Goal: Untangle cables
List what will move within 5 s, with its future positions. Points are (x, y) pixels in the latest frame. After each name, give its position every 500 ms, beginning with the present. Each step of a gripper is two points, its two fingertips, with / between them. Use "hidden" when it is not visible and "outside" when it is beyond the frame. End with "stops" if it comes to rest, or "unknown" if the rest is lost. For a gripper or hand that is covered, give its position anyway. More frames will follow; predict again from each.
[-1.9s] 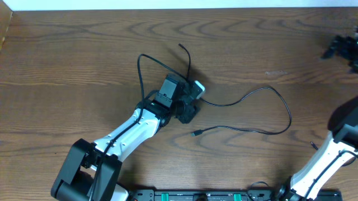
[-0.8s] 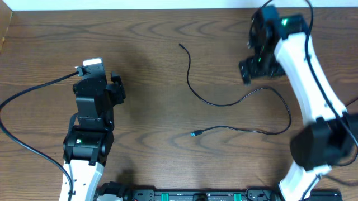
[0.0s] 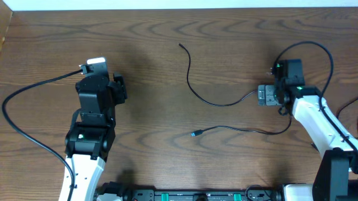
black USB cable: (238, 102) (238, 102) (238, 102) (233, 92) (233, 81) (259, 66) (309, 63) (349, 62) (348, 72) (347, 78) (347, 78)
robot's left gripper: (91, 77)/(115, 74) (92, 77)/(116, 74) (92, 78)/(116, 75) (92, 78)/(116, 75) (92, 78)/(116, 75) (93, 80)/(116, 77) (93, 80)/(117, 77) (102, 82)/(124, 81) (105, 82)/(126, 81) (105, 82)/(127, 81) (104, 79)/(125, 78)
robot's right gripper: (264, 94)/(292, 93) (264, 95)/(291, 95) (263, 90)/(289, 91) (269, 89)/(275, 90) (274, 91)/(274, 91) (324, 18)/(324, 18) outside outside outside outside (310, 21)/(326, 21)

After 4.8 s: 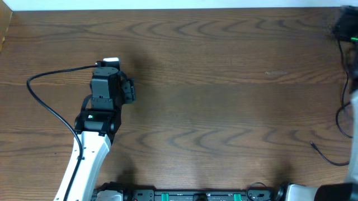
robot's left gripper: (105, 80)/(127, 79) (88, 76)/(114, 72) (71, 83)/(103, 77) (66, 87)/(105, 81) (66, 87)/(105, 81) (66, 87)/(105, 81) (66, 88)/(105, 81) (66, 88)/(105, 81) (67, 88)/(105, 82) (59, 79)/(99, 71) (62, 73)/(101, 66)
robot's right gripper: (342, 8)/outside (313, 34)/(321, 34) (355, 125)/outside (351, 152)/outside (315, 120)/(353, 132) (265, 111)/(299, 107) (254, 116)/(284, 112) (255, 118)/(285, 115) (262, 114)/(293, 112) (276, 110)/(309, 114) (276, 110)/(309, 114)

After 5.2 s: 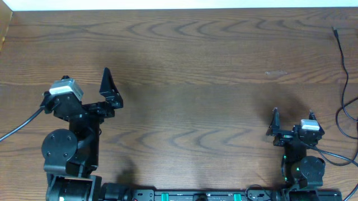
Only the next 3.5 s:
robot's left gripper: (70, 75)/(108, 70) (91, 79)/(124, 77) (99, 104)/(129, 102) (100, 115)/(128, 111) stops

